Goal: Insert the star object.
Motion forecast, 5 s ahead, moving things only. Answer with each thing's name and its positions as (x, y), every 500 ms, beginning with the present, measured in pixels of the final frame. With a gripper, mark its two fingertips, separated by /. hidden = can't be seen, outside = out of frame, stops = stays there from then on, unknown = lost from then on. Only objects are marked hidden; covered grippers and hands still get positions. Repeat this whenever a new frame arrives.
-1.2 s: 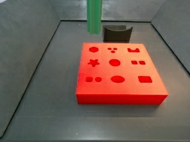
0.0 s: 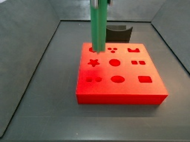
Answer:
green star-shaped peg: (99, 23) (99, 29) (99, 33) (97, 36) (96, 37) (96, 39) (95, 42) (95, 45) (93, 49) (94, 53) (95, 55)
gripper: (109, 2)/(92, 5) (106, 23)/(91, 25) (108, 20)/(95, 23) (106, 23)/(94, 27) (105, 26)/(94, 30) (104, 26)/(92, 30) (102, 27)/(90, 30) (105, 30)/(93, 33) (102, 37)/(90, 41) (102, 43)/(91, 47) (105, 45)/(94, 48)

